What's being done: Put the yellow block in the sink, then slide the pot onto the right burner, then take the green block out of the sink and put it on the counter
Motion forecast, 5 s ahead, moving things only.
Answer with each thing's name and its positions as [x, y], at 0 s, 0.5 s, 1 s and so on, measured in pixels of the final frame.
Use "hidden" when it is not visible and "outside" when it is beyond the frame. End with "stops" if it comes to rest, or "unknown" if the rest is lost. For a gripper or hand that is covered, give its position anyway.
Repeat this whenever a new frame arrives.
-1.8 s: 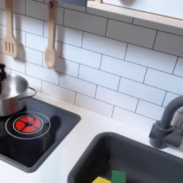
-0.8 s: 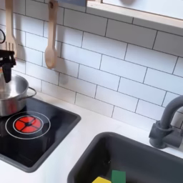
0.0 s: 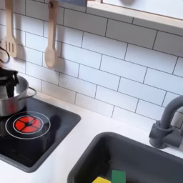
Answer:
steel pot: [4, 95] [6, 96] [10, 100] [19, 106] [26, 111] [33, 117] [41, 122] stops
gripper: outside [3, 99] [11, 103] [21, 109] [34, 117] [42, 125] [37, 105] [33, 95] [36, 96] [50, 114] [72, 133]

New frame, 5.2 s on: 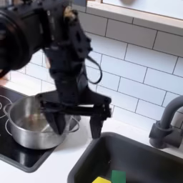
gripper: [77, 129] [93, 109] [103, 119] [103, 149] [102, 161] [95, 155] [94, 154] [94, 154] [102, 150] [114, 145] [118, 152]

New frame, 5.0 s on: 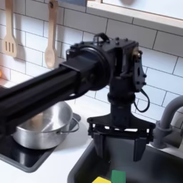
gripper: [118, 152] [133, 148] [130, 147] [126, 152] [124, 154] [123, 157] [119, 167] [118, 170] [117, 175] [117, 176] [117, 177]

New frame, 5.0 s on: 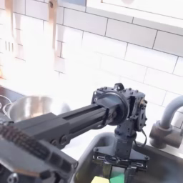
green block: [118, 181] [120, 179] [128, 172] [131, 162] [123, 155] [114, 160] [105, 164] [99, 163] [93, 163] [87, 156] [78, 153]
gripper: [117, 177] [119, 176] [127, 164] [135, 152] [124, 142] [112, 147] [109, 151] [99, 167] [95, 167] [92, 142] [81, 138]

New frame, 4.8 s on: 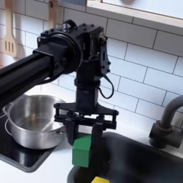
green block: [82, 150] [73, 157] [61, 158] [50, 148] [44, 145] [45, 160] [48, 169] [52, 170] [54, 170] stops
gripper: [86, 137] [76, 143] [65, 145] [52, 135] [45, 133] [43, 148] [52, 159] [56, 158] [60, 155] stops

